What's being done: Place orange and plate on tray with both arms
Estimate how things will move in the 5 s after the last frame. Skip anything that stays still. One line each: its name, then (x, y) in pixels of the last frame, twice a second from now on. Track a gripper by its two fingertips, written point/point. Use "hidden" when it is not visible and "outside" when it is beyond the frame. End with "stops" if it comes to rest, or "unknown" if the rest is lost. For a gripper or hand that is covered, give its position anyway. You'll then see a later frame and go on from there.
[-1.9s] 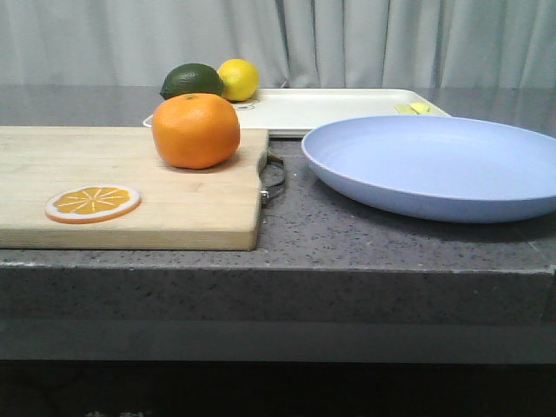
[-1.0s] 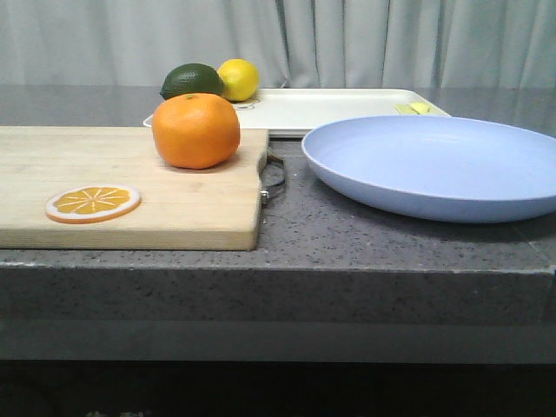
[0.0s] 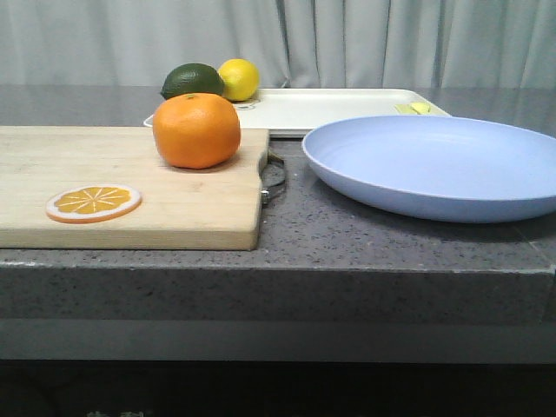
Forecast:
whole orange: (196, 130) (196, 130) (196, 130) (196, 130) (195, 130) (194, 130) (198, 118) (299, 99) (425, 122) (432, 139) (433, 140)
robot's left gripper: outside outside outside outside (169, 19)/(229, 11) (193, 96)/(247, 105) (180, 132)/(230, 143) (276, 79)/(328, 86) (416, 116)/(477, 126) (417, 111)/(490, 123) (455, 46)/(467, 47)

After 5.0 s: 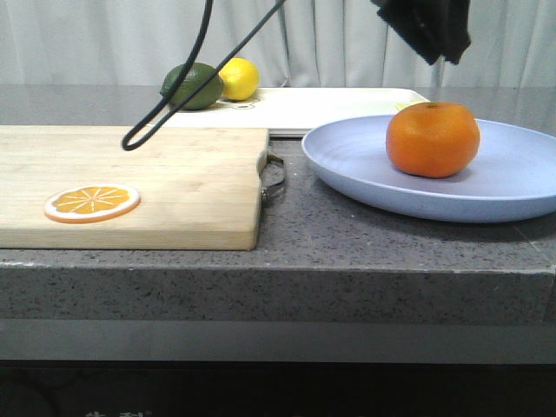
whole orange: (433, 140) (433, 140) (433, 140) (433, 140) (433, 140) (433, 140) (433, 140) (433, 140) (436, 122) (431, 46) (380, 14)
light blue plate: (441, 168) (441, 168) (441, 168) (441, 168) (441, 168) (441, 168) (441, 168) (441, 168) (444, 149) (438, 71) (386, 36)
robot's left gripper: (455, 49)/(464, 49) (406, 93)/(406, 93) (230, 27)/(230, 27) outside outside outside outside outside outside stops
robot's right gripper: outside outside outside outside outside outside (544, 105)/outside (532, 146)/outside outside (554, 69)/outside (481, 29)/(485, 32)

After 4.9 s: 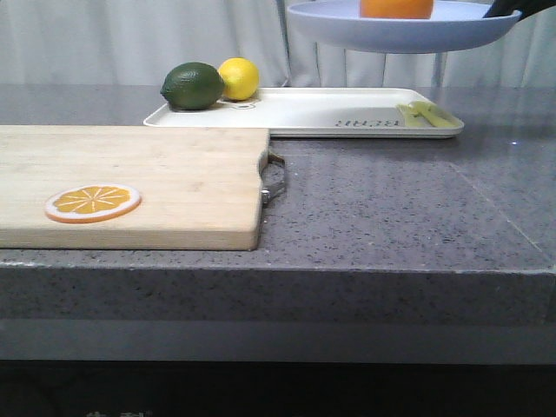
whole orange: (396, 2) (309, 69) (303, 78) (297, 87) stops
light blue plate: (403, 24) (311, 86) (304, 94) (298, 102) stops
robot's right gripper: (502, 25)/(506, 29) (397, 84)/(401, 87) (385, 97)/(390, 102) (398, 50)/(405, 55) outside outside outside outside outside outside outside

